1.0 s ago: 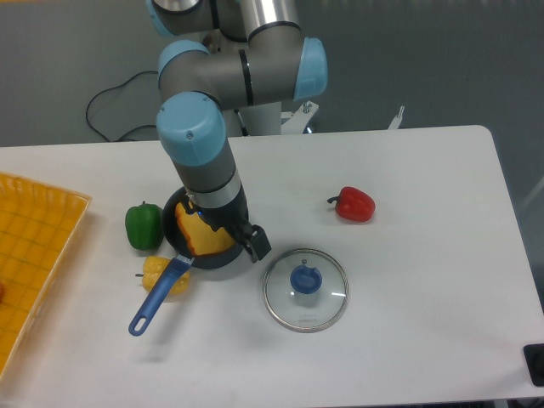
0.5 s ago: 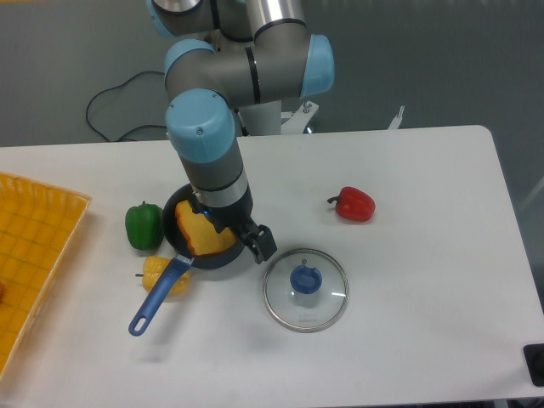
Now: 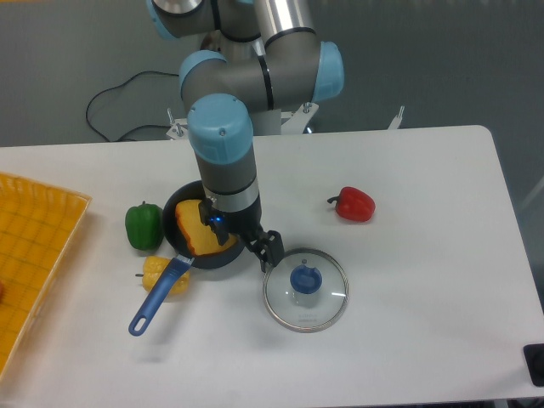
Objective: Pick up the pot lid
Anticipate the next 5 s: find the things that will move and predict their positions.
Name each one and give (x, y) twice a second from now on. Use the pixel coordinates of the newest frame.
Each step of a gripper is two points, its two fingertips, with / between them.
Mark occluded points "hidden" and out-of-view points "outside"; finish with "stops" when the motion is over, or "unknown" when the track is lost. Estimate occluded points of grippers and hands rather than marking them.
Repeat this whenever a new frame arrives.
gripper: (265, 268)/(225, 243) (291, 275)/(248, 256) (316, 277)/(271, 265) (328, 287)/(283, 276) (331, 287)/(287, 276) (330, 287)/(286, 276) (329, 287)/(285, 277) (329, 288)/(286, 277) (329, 287)/(285, 276) stops

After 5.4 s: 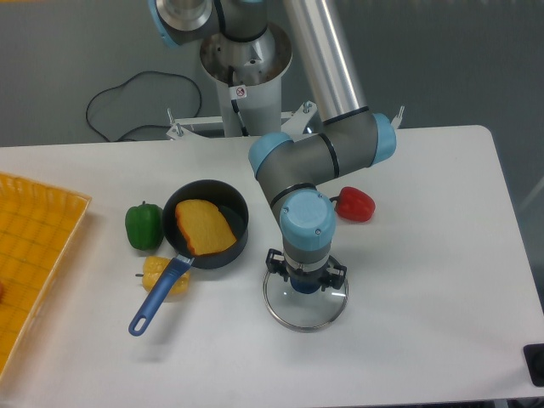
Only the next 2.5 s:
glass pot lid with blue knob: (305, 290) (300, 285) (295, 281) (290, 276) (285, 268) (280, 260)
gripper: (324, 286)/(288, 277) (320, 285)/(292, 278) (321, 287)/(294, 280) (305, 273)/(277, 264) (291, 261)/(265, 247) (293, 260)/(268, 243)

